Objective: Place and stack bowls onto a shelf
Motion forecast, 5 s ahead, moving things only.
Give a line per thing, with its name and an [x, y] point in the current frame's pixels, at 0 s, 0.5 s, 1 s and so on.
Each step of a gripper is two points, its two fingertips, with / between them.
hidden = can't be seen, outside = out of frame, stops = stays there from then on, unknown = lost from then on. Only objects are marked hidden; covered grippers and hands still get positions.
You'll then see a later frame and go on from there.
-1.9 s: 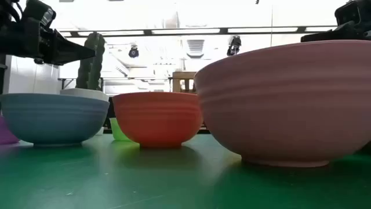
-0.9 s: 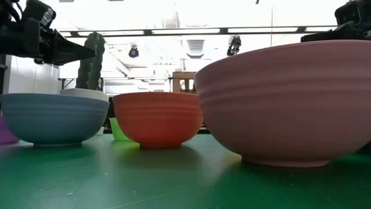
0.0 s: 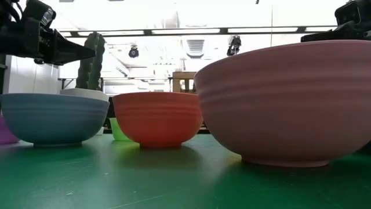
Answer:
robot's left gripper: [94, 53]/[93, 52] [94, 53]/[93, 52] [94, 52]/[93, 52] [93, 25]/[92, 20] [98, 30]/[96, 25] [92, 9]/[90, 4] [93, 11]/[91, 6] [94, 13]/[93, 8] stops
robot's right gripper: [300, 54]/[300, 54] [300, 54]/[300, 54] [298, 41]/[298, 41] [283, 21]/[283, 21] [241, 10]/[241, 10] [222, 28]/[222, 28] [195, 35]/[195, 35] [172, 50]/[172, 51] [162, 61]/[162, 61] [147, 49]/[148, 55] [151, 80]/[152, 91]

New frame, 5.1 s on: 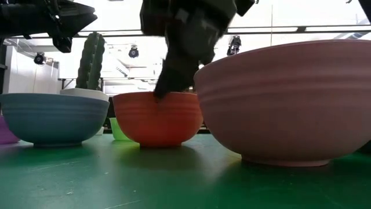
red bowl: [159, 119] [158, 115] [161, 76] [178, 35] [205, 60] [206, 60] [209, 63] stops
robot's right gripper: [153, 98]/[154, 107] [154, 109]/[154, 111] [148, 28]/[148, 29] [184, 37]/[184, 37] [197, 57]/[197, 57] [196, 57]/[196, 57] [197, 59]/[197, 59] [194, 61]/[196, 62] [188, 34]/[192, 37] [162, 10]/[165, 14] [143, 46]/[143, 47]

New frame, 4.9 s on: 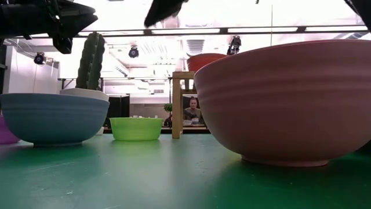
translucent green bowl: [136, 128] [136, 128] [147, 108] [157, 88] [168, 69] [226, 34] [264, 47] hidden hidden hidden hidden
robot's right gripper: [146, 28]/[146, 31] [144, 102]/[143, 99] [141, 125]/[141, 122] [148, 120]/[148, 120] [169, 49]/[169, 49] [230, 20]/[230, 20] [261, 43]/[261, 43] [257, 69]/[257, 69] [255, 74]/[255, 74] [254, 69]/[257, 69] [235, 30]/[239, 34]

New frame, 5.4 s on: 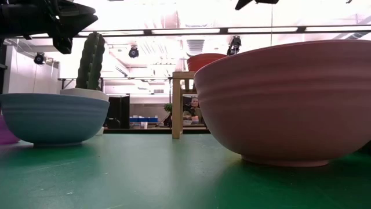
translucent yellow-orange bowl: hidden hidden hidden hidden hidden [180, 62] [220, 28] [252, 34] hidden hidden hidden
robot's right gripper: [230, 0]/[235, 9] [215, 30]/[223, 39] [226, 102]/[234, 102] [224, 131]/[230, 128] [222, 127]/[222, 127] [173, 37]/[173, 37] [218, 3]/[218, 3] [249, 27]/[249, 27] [262, 59]/[262, 59] [255, 62]/[255, 62] [253, 59]/[255, 60]

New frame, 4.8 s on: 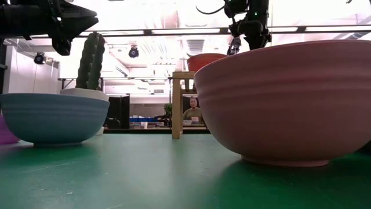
blue bowl: [54, 119] [54, 119] [54, 119] [54, 119] [54, 119] [54, 119] [54, 119] [54, 119] [54, 119] [62, 109] [101, 65]
robot's left gripper: [96, 19]/[95, 14] [96, 19]/[95, 14] [96, 19]/[95, 14] [96, 14]/[94, 8] [102, 12]/[100, 6] [131, 27]/[131, 21] [96, 53]/[98, 49] [75, 77]/[70, 73] [62, 119]/[56, 121] [62, 116]/[62, 116] [93, 48]/[93, 48]
robot's right gripper: [254, 62]/[255, 62] [254, 51]/[257, 52] [253, 46]/[253, 46] [250, 28]/[250, 28] [266, 26]/[266, 26] [271, 13]/[271, 13] [276, 9]/[276, 9] stops

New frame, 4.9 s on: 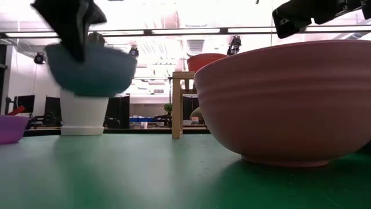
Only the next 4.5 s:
blue bowl: [91, 70] [139, 45] [186, 21] [199, 38] [202, 42] [205, 48] [207, 49] [208, 49] [207, 52] [208, 53]
robot's left gripper: [82, 62]/[82, 62] [141, 15]/[141, 15] [190, 9]/[190, 9] [203, 31]/[203, 31] [207, 37]/[207, 37] [207, 36]/[208, 36] [208, 32]/[210, 32] [210, 23]/[210, 23] [209, 35]/[209, 35] [220, 21]/[220, 21]

